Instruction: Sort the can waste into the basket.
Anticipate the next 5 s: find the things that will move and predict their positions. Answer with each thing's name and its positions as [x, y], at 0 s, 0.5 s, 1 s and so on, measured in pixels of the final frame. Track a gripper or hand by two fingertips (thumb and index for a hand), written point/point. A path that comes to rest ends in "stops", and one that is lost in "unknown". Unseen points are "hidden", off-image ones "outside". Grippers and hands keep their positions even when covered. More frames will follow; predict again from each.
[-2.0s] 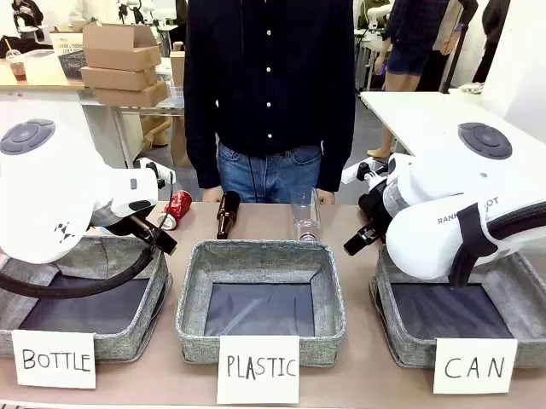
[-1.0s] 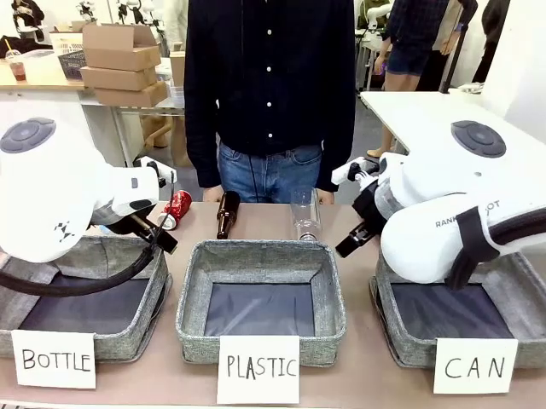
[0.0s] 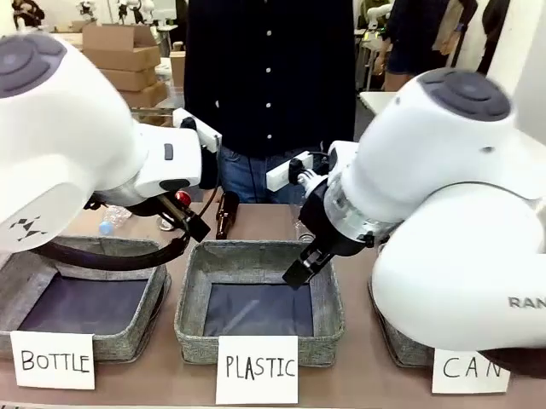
brown glass bottle: hidden hidden [375, 217] [341, 148] [307, 79] [273, 10] [243, 14] [214, 19] [178, 67] [134, 180] [89, 294]
hand on the left: [221, 203]/[214, 211] [222, 203]/[215, 211] [221, 203]/[214, 211] [222, 201]/[215, 210] [223, 200]/[216, 210] [224, 199]/[217, 209] [219, 128]/[203, 132] [214, 58]/[189, 55] [194, 61]/[162, 55] [149, 174]/[116, 170] [105, 287]/[69, 285]
hand on the right: outside outside [315, 189]/[322, 193] [307, 127]/[303, 132] [298, 64]/[285, 70] [290, 2]/[266, 9] [300, 77]/[288, 84] [309, 152]/[309, 159] [315, 197]/[322, 203] stops
robot's left gripper: [198, 233]/[162, 204] [203, 232]/[167, 203] [106, 123]/[77, 127] outside outside outside outside outside outside outside outside
robot's right gripper: [328, 249]/[293, 280] [327, 249]/[292, 278] [443, 192]/[396, 191] [536, 204]/[510, 151] [525, 198]/[507, 140] [533, 203]/[513, 145] stops

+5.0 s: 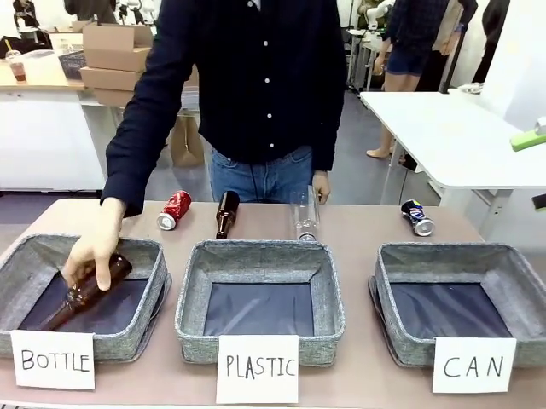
brown glass bottle: [89, 294] [97, 301] [103, 303] stops
large clear plastic bottle: [305, 216] [305, 216] [305, 216] [305, 216] [305, 215] [301, 194] [283, 105] [284, 58] [276, 108] [255, 306] [257, 303]
hand on the left: [105, 287]/[69, 285] [134, 198]/[99, 201] [211, 202]/[203, 210] [206, 203]/[198, 212] [211, 202]/[204, 211] [217, 201]/[210, 210] [219, 201]/[211, 210] [218, 200]/[210, 209] [216, 199]/[208, 208] [212, 199]/[205, 205] [209, 201]/[202, 209]
hand on the right: [315, 195]/[322, 203] [312, 197]/[321, 204] [301, 198]/[307, 207] [302, 198]/[308, 207] [302, 194]/[314, 206] [295, 166]/[319, 189] [288, 97]/[291, 125] [278, 56]/[303, 49] [268, 110]/[302, 94] [261, 308]/[281, 320] [288, 187]/[286, 195]
robot's left gripper: outside outside outside [57, 167]/[53, 160] [61, 162]/[55, 156] [154, 161]/[130, 154] [165, 192]/[142, 185] [182, 210]/[159, 202] [186, 219]/[164, 210] [181, 223]/[175, 220] [177, 220]/[176, 220]

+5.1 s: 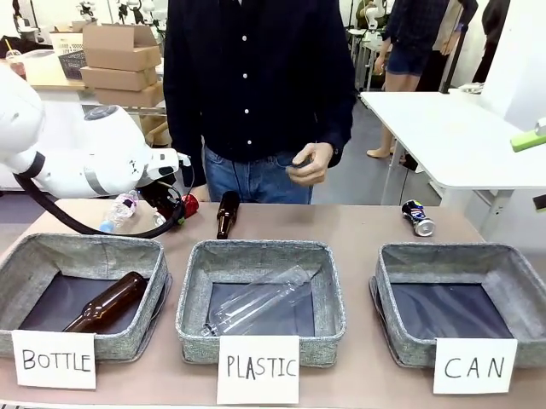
brown glass bottle: [227, 214] [227, 214] [227, 214] [227, 214] [227, 214] [227, 216] [249, 84] [256, 32] [257, 32] stops
red soda can: [177, 210] [162, 175] [147, 139] [47, 176] [49, 181] [273, 170] [441, 247] [496, 266] [491, 264] [479, 289] [455, 325]
hand on the left: [209, 201]/[201, 210] [208, 202]/[201, 211] [207, 204]/[200, 213] [212, 204]/[205, 213] [227, 175]/[210, 187] [241, 209]/[214, 216] [263, 89]/[245, 80] [270, 41]/[256, 27] [271, 41]/[256, 28] [270, 40]/[256, 31] [267, 38]/[253, 33]
hand on the right: [293, 163]/[288, 170] [288, 183]/[289, 190] [282, 203]/[290, 211] [308, 204]/[315, 213] [310, 204]/[317, 212] [310, 204]/[317, 213] outside outside [310, 204]/[317, 212] outside outside
robot's left gripper: [178, 221]/[175, 219] [180, 191]/[169, 186] [151, 150]/[141, 150] [49, 192]/[53, 192] [56, 196]/[60, 196] [265, 190]/[265, 182] [467, 263]/[452, 249] [500, 283]/[482, 266] [487, 285]/[475, 268] [493, 288]/[477, 263] [488, 289]/[463, 253]
robot's right gripper: [534, 203]/[513, 146] [534, 203]/[513, 146] [534, 203]/[513, 146] [535, 203]/[513, 146] [535, 205]/[512, 149] outside outside outside outside outside outside

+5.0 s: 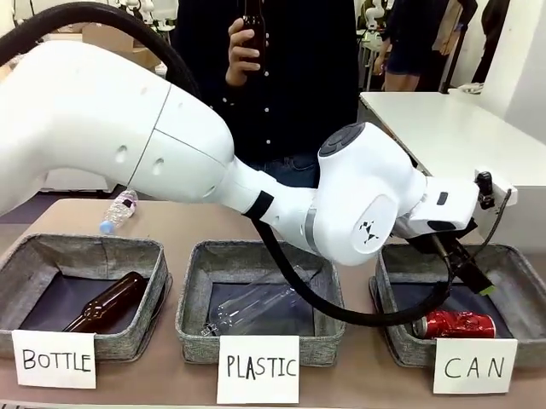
brown glass bottle: [253, 35] [254, 34] hidden [218, 67] [135, 161] [83, 238] [77, 289] [76, 299] stops
small plastic bottle with blue cap: [119, 211] [119, 211] [119, 211] [119, 211] [119, 211] [119, 211] [119, 211] [119, 211] [119, 212] [118, 212] [147, 182]
hand on the left: [267, 38]/[253, 33] [268, 38]/[254, 32] outside [231, 70]/[213, 64] [148, 154]/[121, 156] [111, 197]/[81, 204] [141, 176]/[118, 184] [181, 194]/[169, 202] [183, 207]/[169, 212] [156, 211]/[133, 211] [159, 184]/[134, 183]
hand on the right: outside outside [311, 204]/[318, 212] [310, 203]/[317, 211] [311, 203]/[318, 209] [309, 202]/[315, 208] [302, 201]/[309, 207] [295, 202]/[302, 209] [294, 202]/[302, 210] [298, 203]/[305, 211] [302, 204]/[309, 212]
robot's left gripper: [488, 289]/[463, 253] [443, 231]/[394, 219] [263, 143]/[222, 168] [61, 86]/[67, 149] outside/[19, 153] [8, 82]/[28, 149] stops
robot's right gripper: outside outside outside [462, 182]/[450, 122] [448, 175]/[442, 116] [447, 175]/[441, 114] [448, 174]/[442, 114] [451, 187]/[434, 131] [450, 179]/[413, 156] [457, 178]/[418, 161] [447, 209]/[412, 203]

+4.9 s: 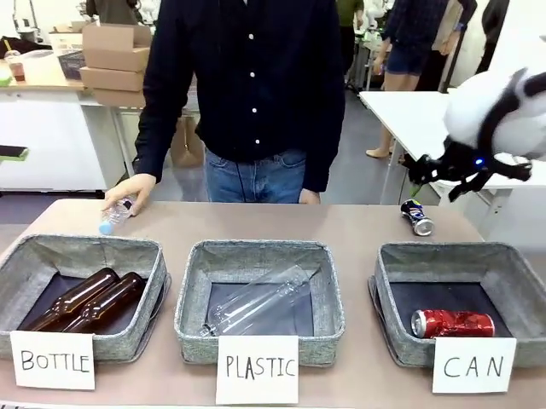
small plastic bottle with blue cap: [118, 212] [262, 63] [255, 3] [223, 204] [210, 294] [211, 303] stops
crushed dark blue can: [418, 218] [418, 218] [416, 217] [416, 217] [415, 217] [426, 216] [456, 213] [486, 210] [502, 212] [499, 222] [457, 304]
hand on the left: [134, 214]/[103, 210] [258, 63]/[258, 78] [239, 1]/[258, 7] [235, 193]/[220, 205] [234, 219]/[220, 231] [232, 172]/[230, 183] [224, 185]/[219, 195] [215, 198]/[209, 207] [217, 206]/[211, 214] [236, 207]/[229, 216] [230, 204]/[224, 213]
hand on the right: [301, 204]/[308, 212] [305, 204]/[312, 212] [311, 204]/[317, 213] [317, 203]/[323, 208] [314, 202]/[321, 207] [309, 203]/[316, 208] [309, 204]/[316, 210] [309, 204]/[316, 211] [315, 205]/[321, 213] [329, 206]/[335, 215] [318, 204]/[325, 213]
robot's right gripper: [450, 201]/[414, 194] [438, 221]/[406, 217] [433, 224]/[402, 221] [427, 224]/[403, 222] [419, 224]/[406, 223] [418, 225]/[407, 224] [421, 203]/[409, 201] [485, 186]/[474, 181] [502, 233]/[495, 230] [505, 235]/[490, 229] [507, 235]/[491, 229]

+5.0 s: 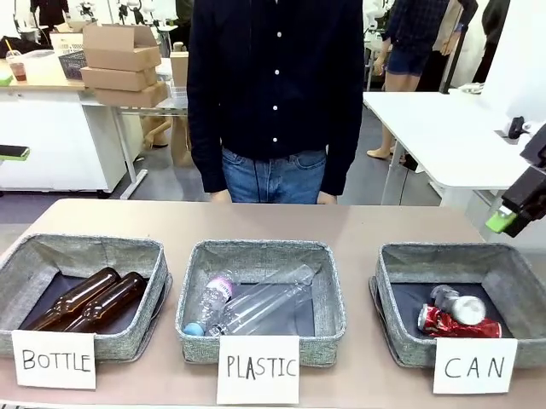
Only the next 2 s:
robot's right gripper: [507, 235]/[491, 229] [507, 233]/[489, 224] [474, 174]/[474, 126] [473, 158]/[479, 101] [474, 162]/[478, 106]

